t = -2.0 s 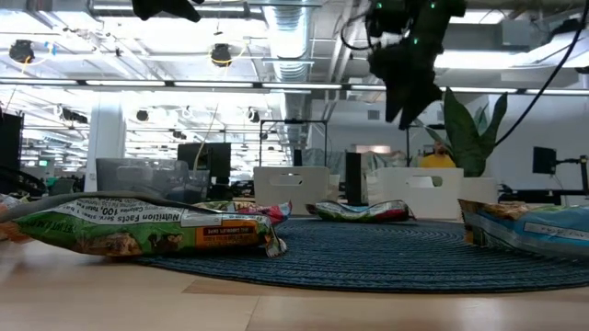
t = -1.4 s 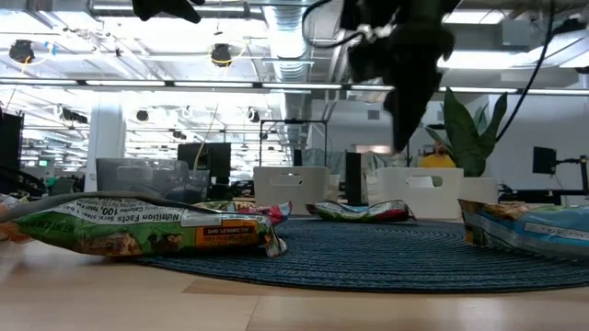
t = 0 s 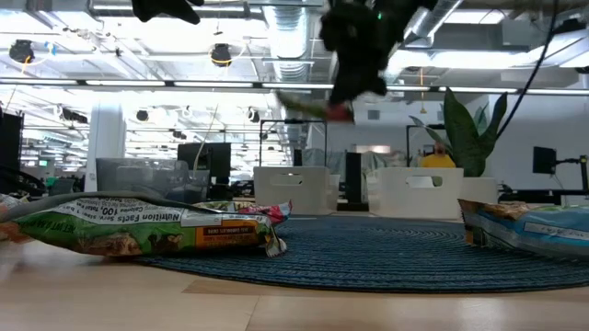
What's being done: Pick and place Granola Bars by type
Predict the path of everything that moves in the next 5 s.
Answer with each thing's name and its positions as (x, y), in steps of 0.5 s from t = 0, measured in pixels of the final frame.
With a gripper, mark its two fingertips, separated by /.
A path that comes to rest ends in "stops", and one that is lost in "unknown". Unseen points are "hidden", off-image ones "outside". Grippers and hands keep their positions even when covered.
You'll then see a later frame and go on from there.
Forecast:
green and red granola bar: (315, 109) (379, 107) (401, 130) hidden hidden hidden hidden hidden hidden hidden hidden
pink and blue granola bar: (234, 214) (234, 214) (234, 214) (234, 214) (234, 214) (234, 214) (234, 214) (232, 214) (226, 212) (221, 212) (216, 211)
robot's left gripper: (199, 22)/(202, 6) (200, 22)/(203, 6) (200, 22)/(203, 6) (200, 22)/(203, 6) (199, 22)/(201, 6) (191, 27)/(192, 11) stops
robot's right gripper: (332, 109)/(333, 110) (390, 104)/(391, 104) (409, 124)/(411, 125) (374, 104)/(384, 112) (344, 49)/(338, 70) (325, 108)/(312, 124) (303, 147)/(289, 157) (280, 193)/(269, 197) (259, 201)/(256, 202) (230, 146)/(230, 146) (276, 72)/(276, 72)

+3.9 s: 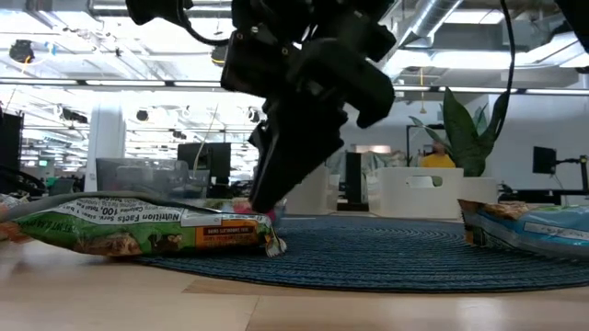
pink and blue granola bar: (227, 212) (222, 212) (217, 211) (214, 211) (214, 211) (214, 211) (213, 212) (220, 204) (285, 144) (318, 59) (326, 12)
blue granola bar: (532, 229) (532, 229) (532, 229) (532, 229) (532, 229) (532, 229) (535, 229) (546, 230) (556, 230) stops
green and orange granola bar: (140, 226) (140, 226) (140, 226) (140, 226) (140, 226) (140, 226) (144, 227) (160, 228) (175, 229) stops
round blue woven placemat: (377, 252) (377, 252) (377, 252) (377, 252) (377, 252) (377, 252) (379, 252) (387, 254) (394, 256) stops
robot's left gripper: (190, 26)/(191, 9) (191, 26)/(191, 9) (190, 27)/(190, 10) (190, 27)/(190, 10) (193, 98)/(194, 86) (209, 169)/(216, 155) (205, 208)/(214, 202) (213, 228)/(217, 227) (290, 152)/(291, 151) (345, 49)/(345, 49) (347, 0)/(347, 0)
robot's right gripper: (259, 202)/(253, 204) (238, 165)/(238, 165) (270, 83)/(270, 83) (288, 50)/(288, 50) outside outside outside outside outside outside outside/(382, 5)

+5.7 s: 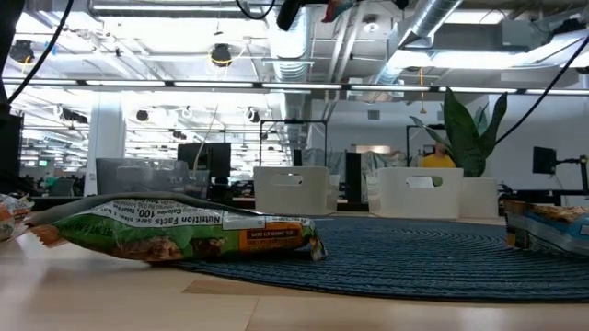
pink and blue granola bar: (335, 6) (335, 6) (358, 39) (382, 72) (405, 105) hidden hidden hidden hidden hidden hidden
blue granola bar: (556, 230) (556, 230) (556, 230) (556, 230) (556, 230) (556, 230) (556, 230) (556, 230) (556, 230) (554, 228) (538, 189)
robot's left gripper: outside outside (341, 11)/outside outside outside outside outside (206, 5)/outside (181, 21)/outside (173, 26)/outside (173, 25)/outside
robot's right gripper: outside/(353, 1) outside (353, 5)/(354, 8) (392, 52)/(394, 53) (398, 55)/(404, 58) (390, 48)/(401, 56) (427, 27)/(424, 49) (564, 48)/(532, 84) outside/(574, 163) outside outside

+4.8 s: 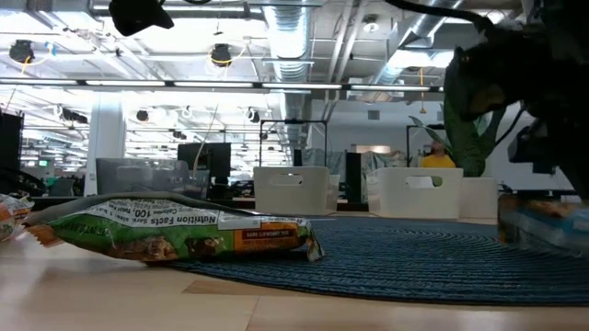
blue granola bar: (552, 226) (517, 134) (370, 101) hidden hidden hidden hidden hidden hidden hidden hidden
green and orange granola bar: (171, 229) (171, 229) (171, 229) (171, 229) (171, 229) (171, 229) (171, 229) (171, 229) (171, 229) (195, 221) (220, 171)
robot's left gripper: (172, 25)/outside (173, 24)/outside (182, 24)/outside (188, 25)/outside (189, 23)/outside (174, 56)/(154, 15) (197, 104)/(171, 51) (136, 186)/(75, 140) (158, 200)/(110, 167) (157, 245)/(119, 230) (156, 217)/(153, 214)
robot's right gripper: outside (522, 141)/(521, 142) (319, 66)/(319, 66) (294, 101)/(296, 102) (289, 92)/(299, 102) (316, 87)/(323, 100) (339, 38)/(343, 56) outside/(360, 9) outside stops

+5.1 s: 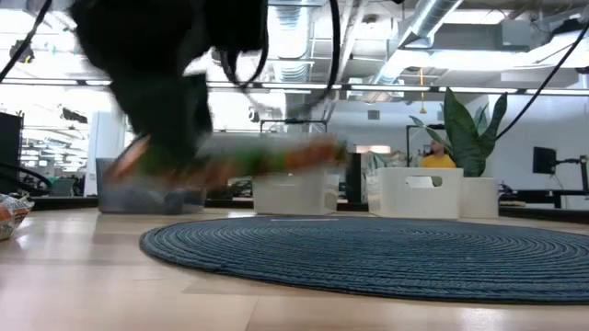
green and orange granola bar: (225, 161) (279, 76) (283, 99) hidden hidden hidden hidden hidden hidden hidden hidden
orange and white granola bar: (9, 216) (9, 216) (9, 216) (9, 216) (9, 216) (9, 216) (9, 216) (9, 216) (15, 210) (119, 147) (258, 72)
robot's left gripper: (185, 169)/(184, 165) (267, 78)/(268, 77) (281, 100)/(283, 98) (282, 99)/(294, 85) (234, 72)/(238, 49) (63, 68)/(27, 40) (29, 137)/outside outside outside (82, 176)/(81, 176) (265, 62)/(265, 62)

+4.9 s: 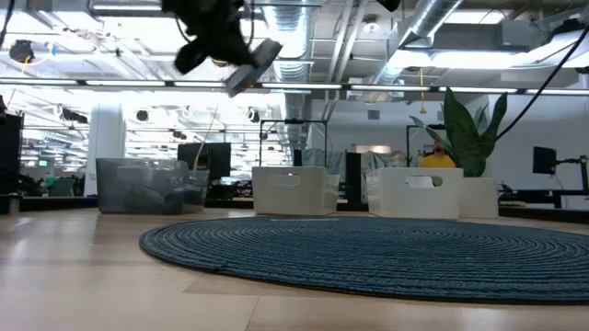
orange and white granola bar: (253, 67) (278, 89) hidden hidden hidden hidden hidden hidden hidden hidden hidden
robot's left gripper: (253, 72)/(254, 72) (282, 86)/(282, 85) (292, 101)/(302, 87) (268, 29)/(270, 5) (117, 29)/outside outside outside outside outside (181, 133)/(182, 133) (283, 70)/(283, 70)

